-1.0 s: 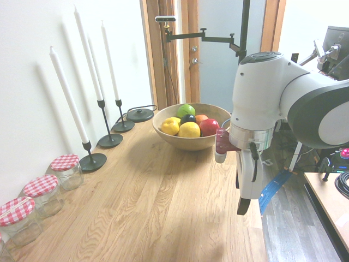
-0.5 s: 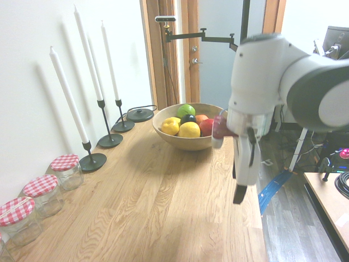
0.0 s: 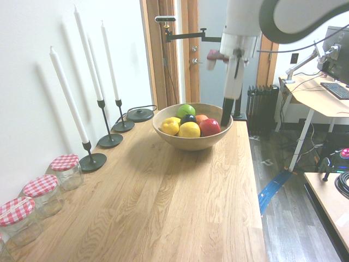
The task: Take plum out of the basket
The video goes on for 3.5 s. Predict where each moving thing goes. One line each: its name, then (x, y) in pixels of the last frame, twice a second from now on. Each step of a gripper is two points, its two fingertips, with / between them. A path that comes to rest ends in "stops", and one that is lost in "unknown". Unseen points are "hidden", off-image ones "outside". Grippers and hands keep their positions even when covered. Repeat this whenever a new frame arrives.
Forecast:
dark plum: (188, 121) (188, 121) (188, 121) (189, 121) (188, 122) (187, 121) (179, 103) (155, 129)
gripper: (224, 109)/(223, 121) (207, 88)/(202, 95) (188, 103)/(182, 110) (191, 118)/(185, 125) (190, 119)/(184, 127) (190, 120)/(185, 126) (183, 104)/(179, 109) (157, 112)/(152, 121)

